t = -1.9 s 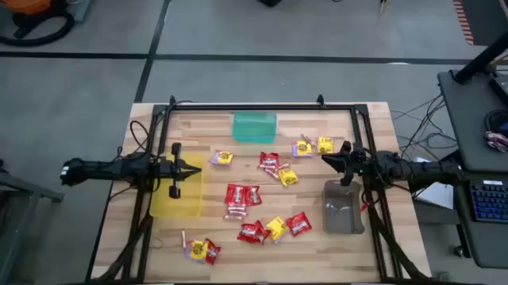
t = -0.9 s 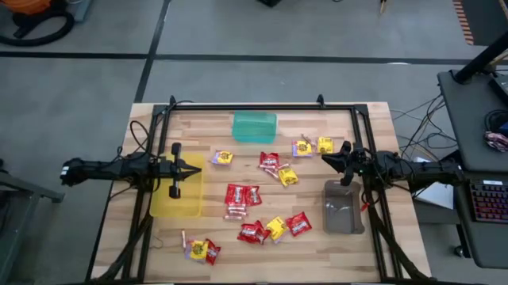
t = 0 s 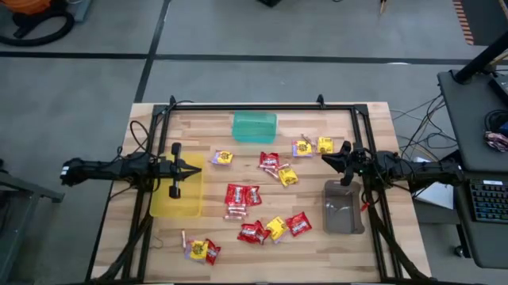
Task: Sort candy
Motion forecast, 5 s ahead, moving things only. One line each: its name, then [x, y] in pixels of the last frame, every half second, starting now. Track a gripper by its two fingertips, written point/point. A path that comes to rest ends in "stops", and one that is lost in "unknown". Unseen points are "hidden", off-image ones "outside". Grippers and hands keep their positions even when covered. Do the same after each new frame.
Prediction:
robot's left gripper: [202, 171]/[202, 171] [202, 171]/[202, 171] [202, 171]/[202, 171] [198, 166]/[198, 166] [181, 155]/[181, 155] [206, 162]/[206, 162] [217, 161]/[217, 161] [224, 158]/[224, 161] [228, 154]/[228, 163] [226, 155]/[227, 162] [226, 160]/[227, 163]
robot's right gripper: [320, 159]/[320, 158] [320, 159]/[320, 158] [320, 159]/[320, 158] [320, 159]/[320, 158] [322, 151]/[322, 150] [323, 147]/[324, 146] stops

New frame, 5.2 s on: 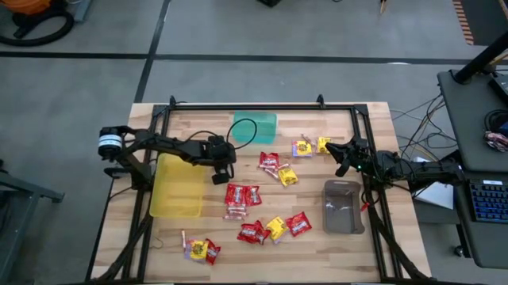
yellow and purple candy packet: hidden hidden hidden [189, 171] [189, 176] [189, 182] [190, 187] stops
robot's left gripper: [227, 161]/[227, 162] [235, 161]/[235, 161] [226, 169]/[226, 169] [185, 176]/[185, 176] [180, 182]/[180, 182] [196, 179]/[197, 182] [222, 164]/[223, 169] [218, 158]/[221, 166] [218, 160]/[220, 166] [220, 165]/[220, 165] [254, 143]/[254, 143]
robot's right gripper: [323, 147]/[324, 146] [323, 147]/[324, 146] [323, 148]/[323, 147] [321, 149]/[322, 149] [314, 147]/[314, 146] [306, 148]/[306, 147] stops

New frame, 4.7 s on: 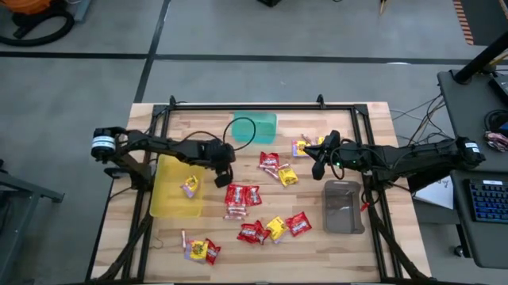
robot's left gripper: [228, 165]/[228, 165] [257, 125]/[257, 125] [256, 124]/[257, 125] [255, 124]/[258, 128] [248, 164]/[248, 168] [228, 185]/[229, 189] [217, 179]/[217, 183] [216, 178]/[216, 182] [218, 178]/[220, 182] stops
robot's right gripper: [303, 150]/[304, 149] [303, 150]/[304, 149] [303, 150]/[304, 149] [302, 152]/[303, 151] [293, 157]/[293, 156] [284, 165]/[284, 164] [278, 174]/[278, 173] [270, 180]/[272, 175] [270, 180]/[270, 179] [267, 182]/[267, 182] [272, 178]/[272, 177]

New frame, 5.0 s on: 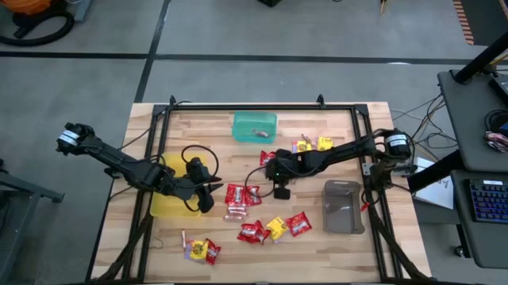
pink candy roll: hidden hidden hidden [240, 160] [238, 159] [237, 157] [237, 159] [237, 160] [240, 156] [245, 147] hidden
robot's left gripper: [221, 180]/[223, 184] [221, 177]/[223, 181] [221, 177]/[223, 181] [221, 177]/[223, 181] [221, 178]/[223, 181] [218, 177]/[219, 181] [211, 169]/[213, 173] stops
robot's right gripper: [272, 178]/[272, 177] [269, 177]/[270, 170] [268, 177]/[268, 177] [256, 158]/[256, 158] [252, 139]/[252, 139] [239, 151]/[239, 150] [238, 161]/[240, 155] [239, 162]/[239, 161] [238, 161]/[238, 161] [255, 125]/[256, 125] [260, 125]/[262, 121]

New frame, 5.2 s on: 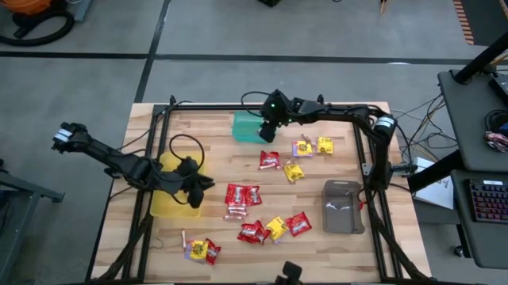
red candy packet: [252, 196] [252, 196] [252, 196] [252, 196] [252, 196] [252, 196] [252, 196] [252, 196] [252, 195] [253, 194] [276, 187]
robot's left gripper: [213, 181]/[214, 184] [211, 221]/[212, 224] [192, 250]/[192, 254] [190, 250]/[189, 255] [204, 226]/[204, 231] [211, 215]/[210, 220] [213, 206]/[212, 211] [211, 187]/[211, 191] [211, 181]/[212, 185] [212, 182]/[212, 186] [214, 183]/[215, 188]
robot's right gripper: [261, 125]/[264, 119] [264, 143]/[266, 136] [264, 158]/[264, 150] [286, 175]/[288, 167] [299, 200]/[299, 192] [285, 200]/[287, 192] [264, 194]/[268, 188] [256, 196]/[260, 189] [255, 197]/[258, 193] [257, 193]/[257, 193] [279, 187]/[279, 186]

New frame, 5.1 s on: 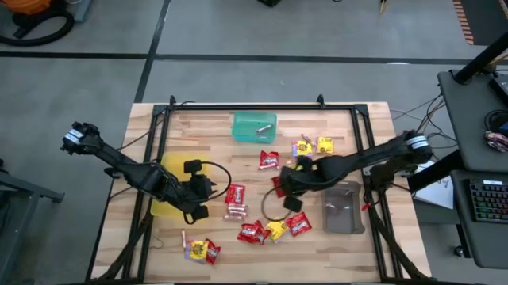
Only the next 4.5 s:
red candy packet: [282, 186] hidden hidden [340, 209] stops
red candy packet: [235, 194] [235, 194] [235, 194] [235, 194] [235, 194] [235, 194] [236, 191] [236, 185] stops
robot's left gripper: [217, 185]/[217, 189] [222, 183]/[223, 187] [223, 186]/[224, 190] [228, 197]/[228, 201] [234, 202]/[235, 209] [236, 202]/[236, 208] [236, 199]/[237, 205] stops
robot's right gripper: [289, 186]/[289, 186] [341, 196]/[341, 196] [353, 196]/[354, 195] [342, 195]/[347, 189] [323, 194]/[327, 187] [321, 193]/[326, 185] stops

